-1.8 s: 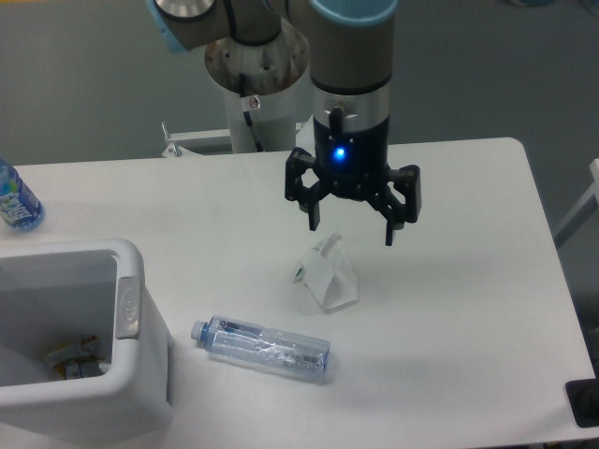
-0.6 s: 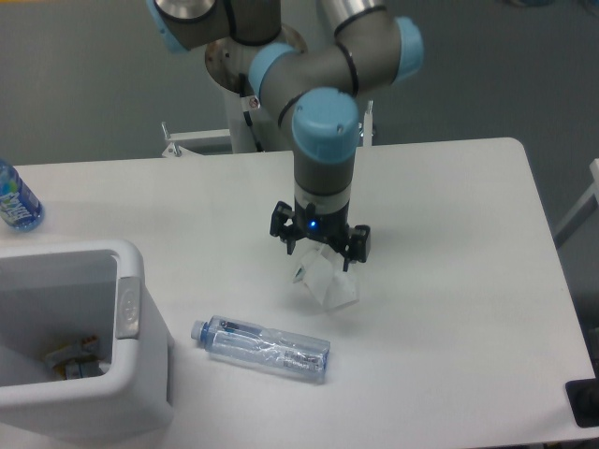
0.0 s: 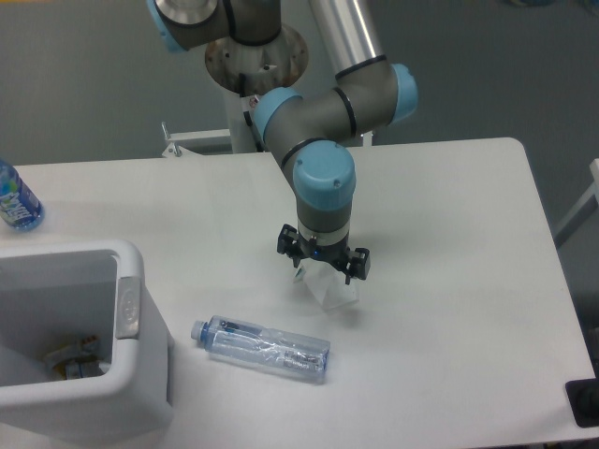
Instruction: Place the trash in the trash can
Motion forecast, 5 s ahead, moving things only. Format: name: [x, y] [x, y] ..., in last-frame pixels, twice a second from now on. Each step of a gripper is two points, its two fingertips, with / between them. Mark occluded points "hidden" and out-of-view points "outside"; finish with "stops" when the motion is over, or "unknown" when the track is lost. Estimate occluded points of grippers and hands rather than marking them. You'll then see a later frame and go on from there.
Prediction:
crumpled white wrapper: [328, 275] [330, 279] [340, 293] [350, 308] [304, 325] [204, 336] [103, 346] [71, 348] stops
gripper: [347, 281]/[300, 266] [346, 276]/[312, 265] [332, 271]/[332, 271] [348, 274]/[348, 274] [313, 295]/[313, 295] [126, 284]/[125, 284] [78, 274]/outside [160, 283]/[71, 272] [306, 302]/[257, 332] [329, 336]/[291, 371] [341, 341]/[307, 378]

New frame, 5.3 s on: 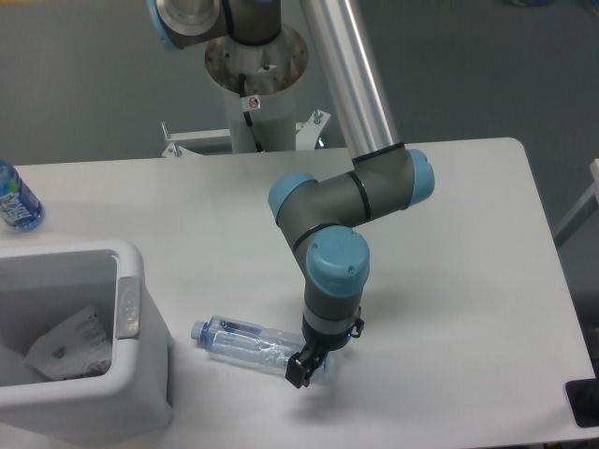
clear plastic bottle: [263, 349] [263, 349] [263, 344] [268, 326] [275, 333] [291, 347] [198, 341] [76, 329] hidden hidden [56, 355]
gripper: [341, 346]/[308, 384] [337, 346]/[304, 383] [329, 350]/[297, 384] [320, 356]/[299, 378] [321, 360]/[302, 379] [358, 393]/[329, 415] [306, 344]/[255, 352] [99, 355]/[35, 349] [80, 382]/outside [183, 343]/[71, 332] [339, 277]/[246, 273]

